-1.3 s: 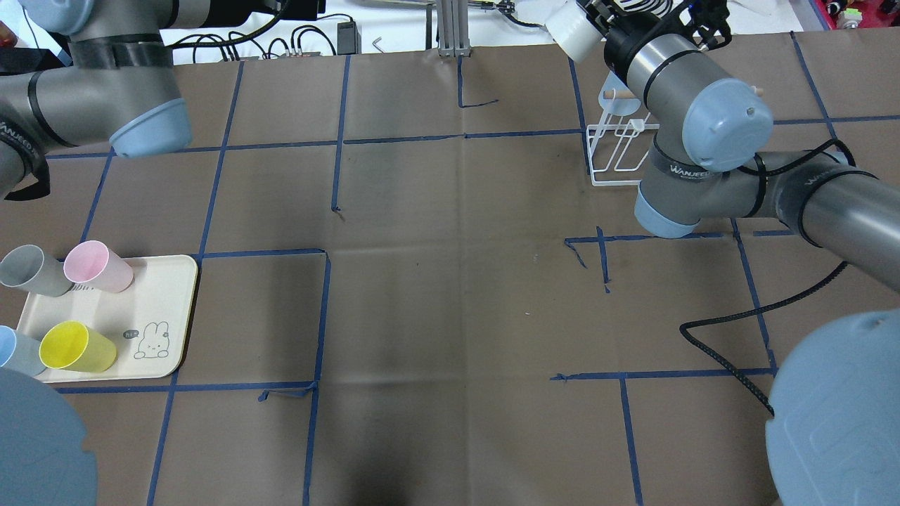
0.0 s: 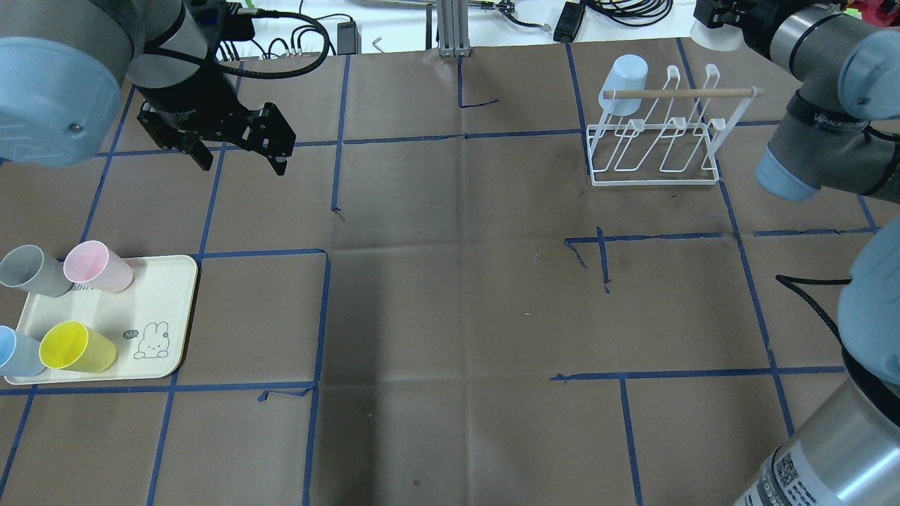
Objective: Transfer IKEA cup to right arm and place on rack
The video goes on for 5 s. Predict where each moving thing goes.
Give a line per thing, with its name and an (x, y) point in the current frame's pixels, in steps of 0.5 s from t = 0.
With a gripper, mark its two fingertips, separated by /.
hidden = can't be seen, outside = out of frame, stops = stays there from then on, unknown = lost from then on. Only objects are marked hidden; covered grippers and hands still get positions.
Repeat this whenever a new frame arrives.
white cup: (717, 21) (719, 32) (721, 42) (725, 50) (730, 52) (725, 61) (709, 87) stops
robot's right gripper: outside (712, 8)/(748, 3) (705, 25)/(740, 20) (702, 38)/(736, 33) (709, 39)/(744, 34) (707, 43)/(744, 38) (704, 45)/(753, 38) (715, 15)/(767, 7) outside outside (655, 66)/(721, 62)

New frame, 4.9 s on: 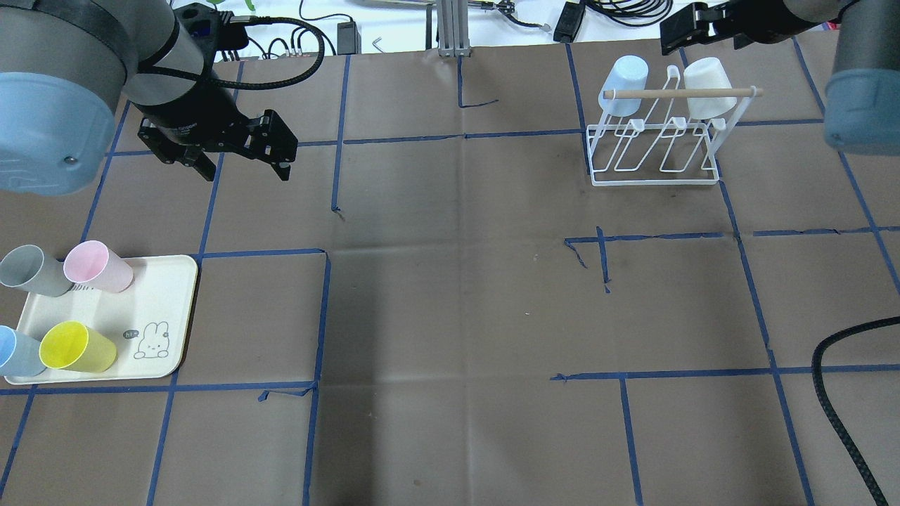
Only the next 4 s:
robot's right gripper: (664, 49)/(730, 45) (639, 116)/(710, 118) (603, 145)/(678, 153) (582, 164)/(654, 164) (590, 174)/(663, 170) stops

